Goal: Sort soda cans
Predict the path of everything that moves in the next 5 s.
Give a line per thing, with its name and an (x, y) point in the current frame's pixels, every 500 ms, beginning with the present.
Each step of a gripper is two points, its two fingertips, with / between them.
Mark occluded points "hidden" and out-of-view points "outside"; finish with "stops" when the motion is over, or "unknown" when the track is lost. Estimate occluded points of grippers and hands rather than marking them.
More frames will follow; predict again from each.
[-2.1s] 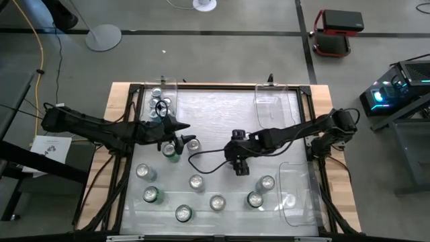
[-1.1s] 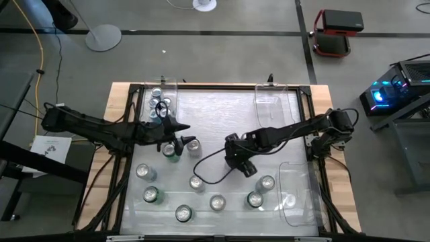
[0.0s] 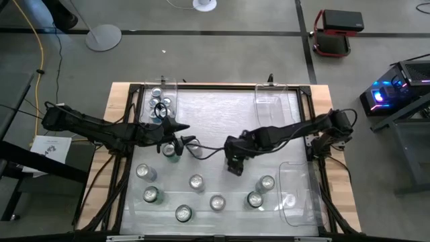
robot's right gripper: (230, 163)/(236, 149) (226, 162)/(234, 150) (228, 162)/(230, 147) (226, 163)/(233, 150) (228, 166)/(236, 153) (231, 167)/(233, 155) (257, 141)/(261, 127) (270, 115)/(274, 104) (269, 121)/(271, 111) (267, 125)/(269, 115) (266, 125)/(268, 112)

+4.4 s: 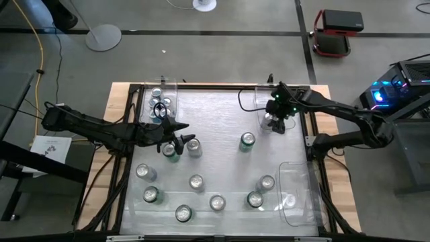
robot's right gripper: (268, 125)/(270, 115) (267, 126)/(268, 114) (263, 125)/(265, 111) (263, 173)/(260, 156) (269, 192)/(260, 178) (270, 192)/(260, 178) (261, 186)/(256, 173) (255, 175)/(254, 162) (262, 175)/(252, 165) (260, 181)/(251, 169) (258, 182)/(249, 170)

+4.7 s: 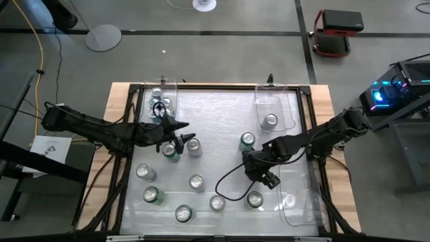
robot's right gripper: (257, 182)/(249, 171) (256, 182)/(249, 169) (253, 175)/(247, 162) (251, 172)/(246, 156) (248, 180)/(248, 162) (249, 176)/(249, 166) (248, 167)/(248, 167) (261, 168)/(261, 168) (257, 172)/(256, 163) (248, 174)/(251, 162) (247, 161)/(253, 150)

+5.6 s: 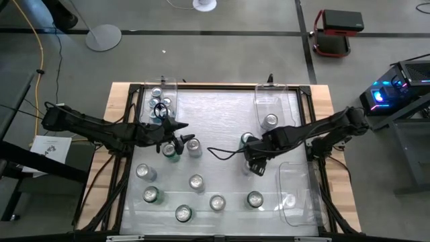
robot's right gripper: (255, 160)/(258, 153) (255, 156)/(255, 156) (250, 154)/(250, 153) (250, 155)/(247, 149) (252, 165)/(254, 151) (250, 161)/(255, 148) (251, 165)/(255, 153) (252, 165)/(254, 154) (263, 156)/(266, 145) (279, 132)/(283, 121) (283, 115)/(289, 105)

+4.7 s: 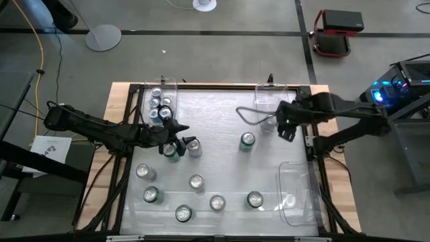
robot's left gripper: (190, 128)/(195, 137) (190, 128)/(195, 137) (190, 128)/(195, 137) (190, 128)/(195, 137) (190, 128)/(195, 137) (191, 127)/(197, 137) (185, 132)/(191, 144) (192, 134)/(197, 147) (199, 139)/(205, 151) (190, 136)/(199, 147) (192, 138)/(201, 148)
robot's right gripper: (282, 123)/(287, 113) (282, 117)/(288, 107) (281, 121)/(286, 112) (282, 127)/(286, 118) (282, 124)/(288, 113) (271, 105)/(279, 93) (245, 135)/(247, 121) (238, 150)/(240, 135) stops

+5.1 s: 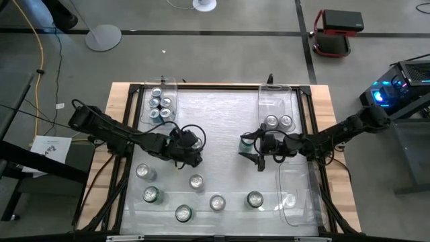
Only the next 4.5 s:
silver soda can: (196, 147) (206, 153) (220, 150) (220, 150) (220, 150) (220, 150) (219, 150) (218, 150) (222, 139) (252, 105)
robot's left gripper: (193, 138)/(201, 148) (206, 143)/(210, 154) (221, 141)/(224, 152) (217, 139)/(221, 153) (190, 127)/(198, 141) stops
robot's right gripper: (238, 153)/(240, 138) (242, 156)/(243, 140) (242, 156)/(244, 140) (236, 158)/(236, 143) (215, 159)/(213, 144) (225, 156)/(218, 143) (221, 155)/(216, 143) (219, 157)/(214, 144) (217, 146)/(215, 134) (249, 109)/(254, 97)

